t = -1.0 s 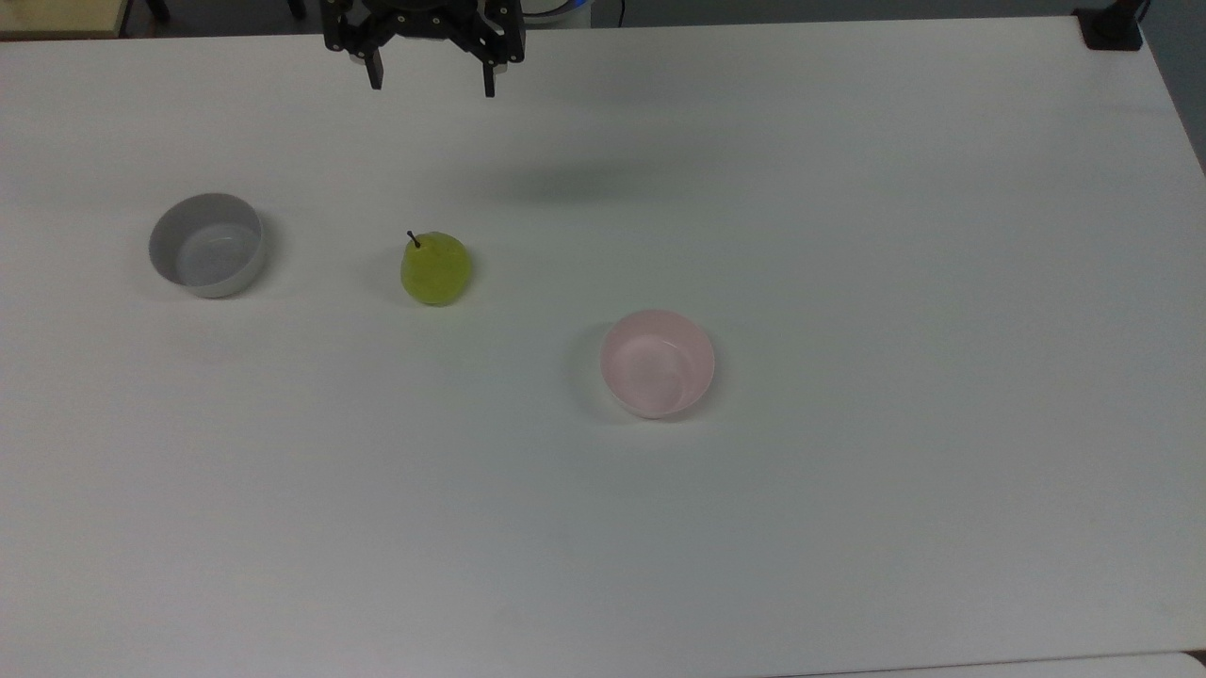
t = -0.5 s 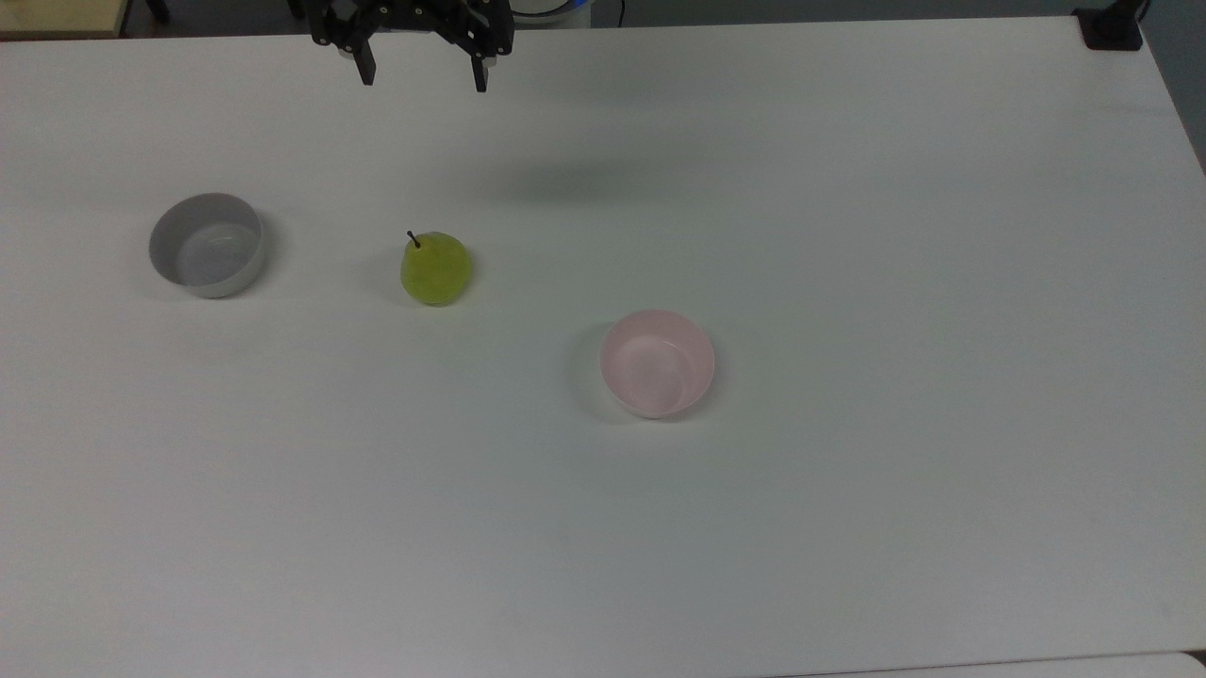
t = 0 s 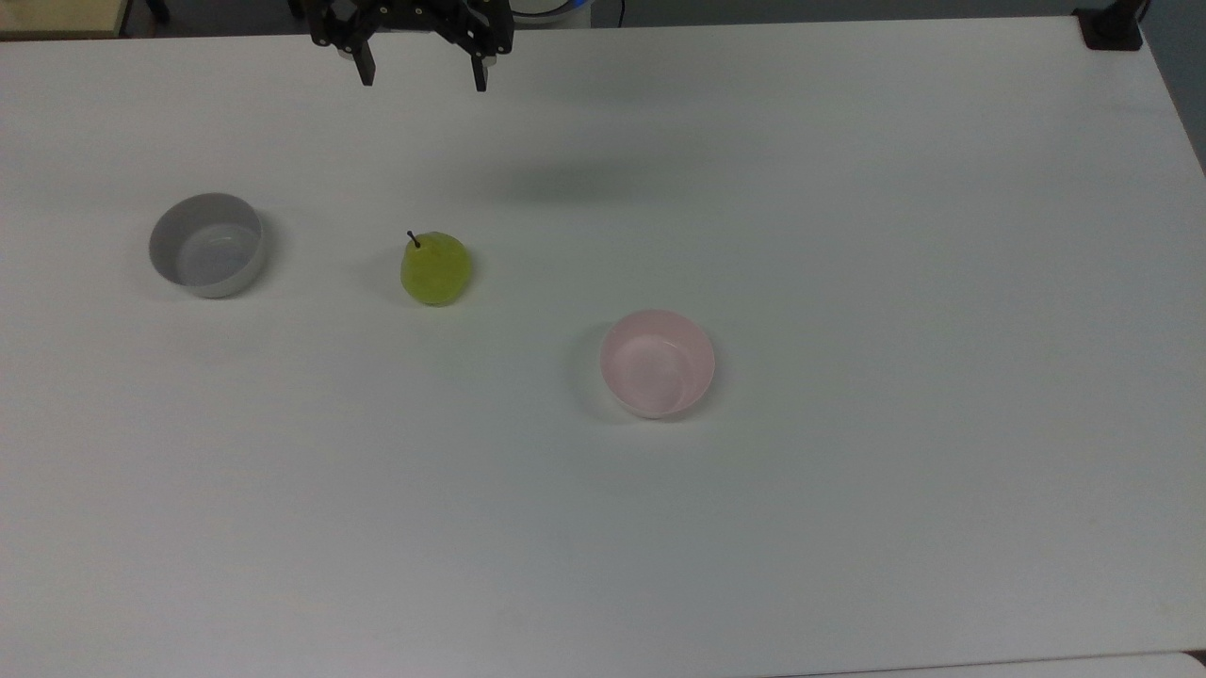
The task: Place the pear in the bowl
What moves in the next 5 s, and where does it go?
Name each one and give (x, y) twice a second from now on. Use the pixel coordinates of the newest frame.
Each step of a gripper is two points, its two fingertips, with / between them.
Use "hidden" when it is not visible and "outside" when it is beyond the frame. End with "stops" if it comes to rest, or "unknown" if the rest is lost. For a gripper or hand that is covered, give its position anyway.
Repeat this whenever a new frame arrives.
green pear: (435, 269) (435, 269) (435, 269) (435, 269) (434, 269) (429, 268) (409, 228) (402, 153) (540, 198) (636, 292) (644, 339)
gripper: (375, 77)/(478, 83) (374, 118)/(474, 115) (374, 207)/(463, 202) (393, 245)/(473, 238) (396, 259)/(465, 252) (399, 261)/(460, 253) (374, 217)/(441, 211) (345, 138)/(422, 135) (505, 180)/(581, 186) (614, 276)/(685, 286) (614, 333)/(679, 341)

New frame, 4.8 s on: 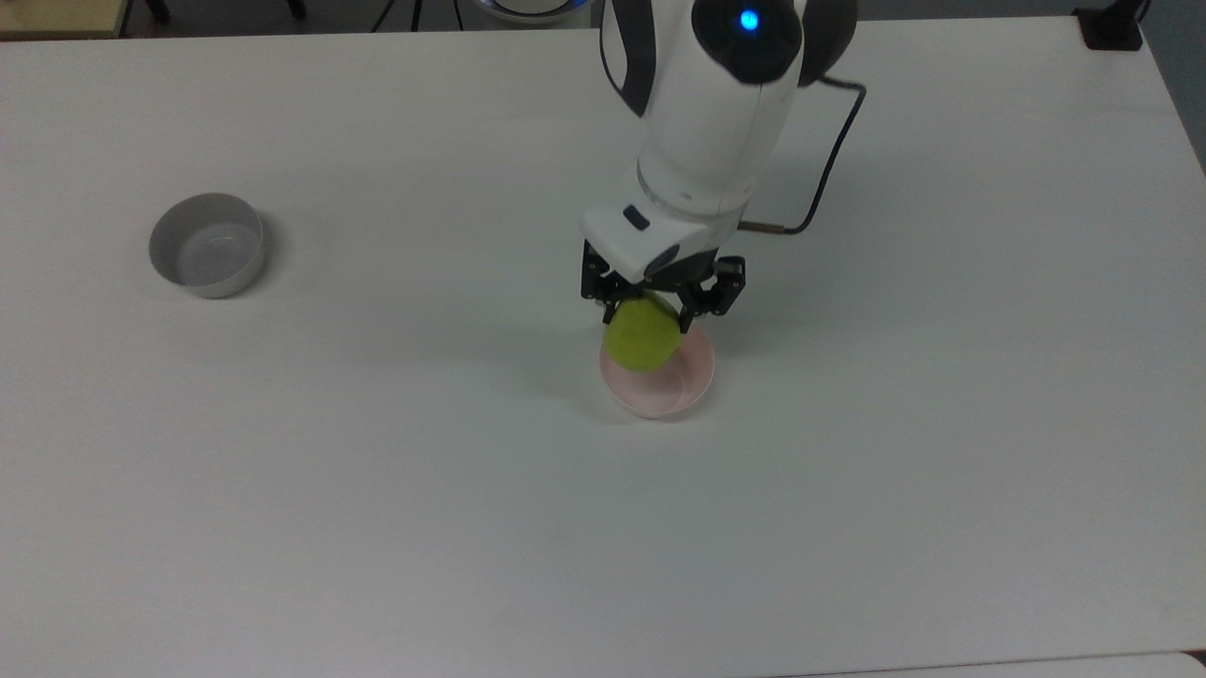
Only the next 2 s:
green pear: (643, 331) (646, 351) (650, 364) (654, 373) (654, 373)
gripper: (612, 317)/(680, 326) (618, 337)/(681, 345) (616, 338)/(685, 347) (592, 313)/(681, 325) (434, 121)/(537, 135)

